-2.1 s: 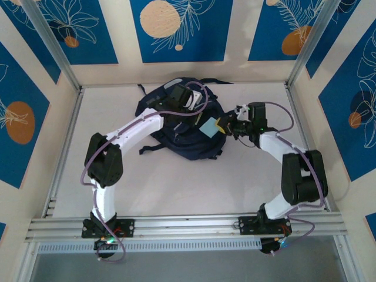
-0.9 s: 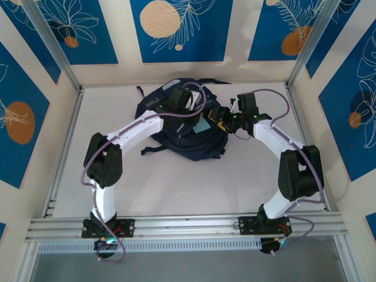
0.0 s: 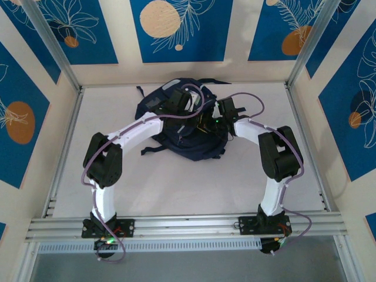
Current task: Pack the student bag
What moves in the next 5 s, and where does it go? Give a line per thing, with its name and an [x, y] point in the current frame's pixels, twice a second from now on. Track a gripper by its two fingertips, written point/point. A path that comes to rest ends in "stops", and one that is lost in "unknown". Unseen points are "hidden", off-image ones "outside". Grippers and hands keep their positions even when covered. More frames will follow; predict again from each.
navy blue backpack: [183, 119] [186, 123] [194, 133] [194, 133] [198, 130] [201, 127] [202, 125] [200, 125] [197, 125] stops
robot's left gripper: [200, 119]/[200, 119] [187, 115]/[198, 116] [161, 134]/[172, 131] [174, 137]/[177, 136] [180, 134]/[181, 134] [185, 127]/[186, 127] [186, 128]/[187, 128] [186, 131]/[186, 131] [184, 130]/[184, 130] stops
robot's right gripper: [198, 126]/[198, 127] [201, 135]/[205, 136] [202, 146]/[212, 147] [207, 148]/[215, 151] [221, 129]/[228, 135] [234, 135]/[245, 139] [195, 147]/[205, 150] [193, 152]/[198, 154] [200, 151]/[201, 151] [211, 152]/[214, 152] [193, 153]/[199, 153]

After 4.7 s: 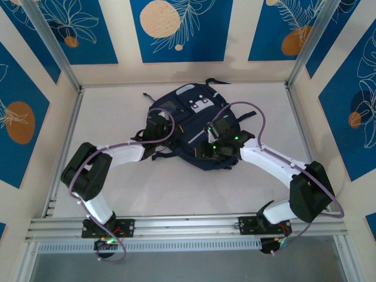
navy blue backpack: [196, 125] [195, 124] [195, 123] [194, 123] [189, 123] [185, 124] [185, 123] [178, 121] [174, 119] stops
robot's left gripper: [181, 130]/[181, 130] [181, 130]/[181, 130] [174, 128]/[175, 128] [165, 118]/[174, 114] [156, 137]/[166, 129] [161, 135]/[161, 135] [155, 125]/[158, 124] [151, 134]/[162, 125] [156, 143]/[161, 137] [158, 138]/[158, 138] [139, 143]/[153, 132]
robot's right gripper: [199, 153]/[205, 154] [194, 154]/[197, 154] [205, 149]/[205, 149] [203, 141]/[204, 141] [171, 139]/[172, 139] [179, 146]/[180, 146] [210, 135]/[211, 135] [188, 137]/[188, 137] [178, 142]/[178, 142] [194, 132]/[194, 132] [198, 130]/[216, 123]

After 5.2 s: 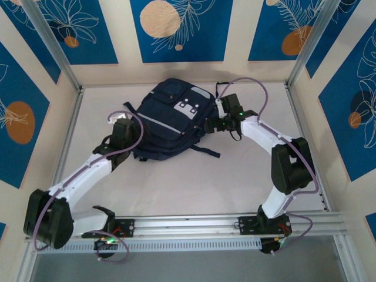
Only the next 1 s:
robot's left gripper: [124, 135]/[143, 127] [105, 136]/[127, 137] [111, 136]/[132, 138]
robot's right gripper: [210, 126]/[229, 122] [231, 122]/[250, 121] [237, 131]/[257, 130]

